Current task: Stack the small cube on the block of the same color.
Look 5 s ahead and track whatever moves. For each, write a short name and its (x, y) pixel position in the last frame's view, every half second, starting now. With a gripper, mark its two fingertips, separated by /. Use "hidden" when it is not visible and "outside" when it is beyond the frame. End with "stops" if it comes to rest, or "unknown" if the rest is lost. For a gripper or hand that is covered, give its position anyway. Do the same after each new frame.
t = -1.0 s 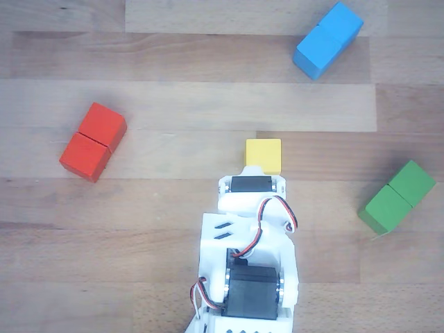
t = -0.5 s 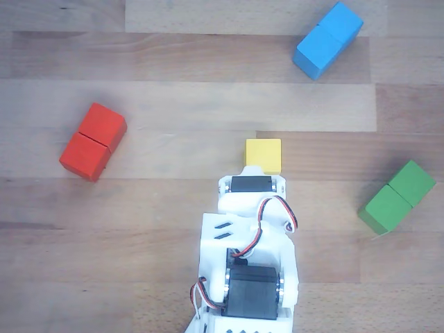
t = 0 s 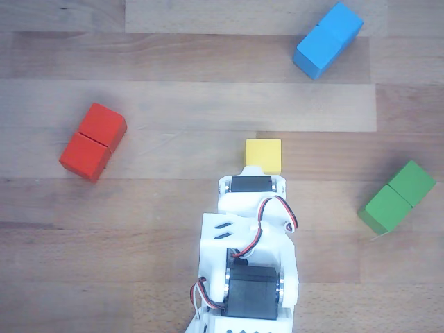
white robot gripper: (251, 185)/(252, 178) (251, 184)/(252, 177) (256, 157)/(257, 150) (265, 121)/(265, 113) (270, 125)/(271, 116) (319, 139)/(322, 131) (239, 107)/(240, 99) (312, 121)/(314, 113) (314, 137)/(316, 129) (286, 150)/(288, 143) (265, 163)/(267, 155)

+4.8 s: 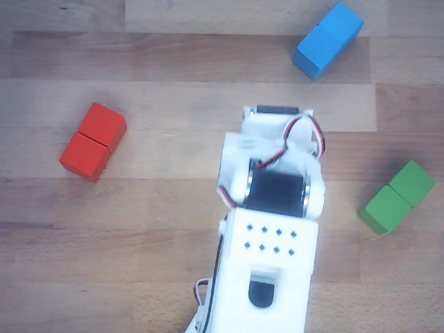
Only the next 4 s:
white robot gripper: (269, 158)/(271, 151) (260, 170)/(261, 162) (251, 181)/(251, 174) (247, 186)/(247, 179) (248, 187)/(248, 180) (248, 187)/(248, 180) (262, 189)/(263, 182) (258, 188)/(259, 181) (256, 188)/(257, 181)

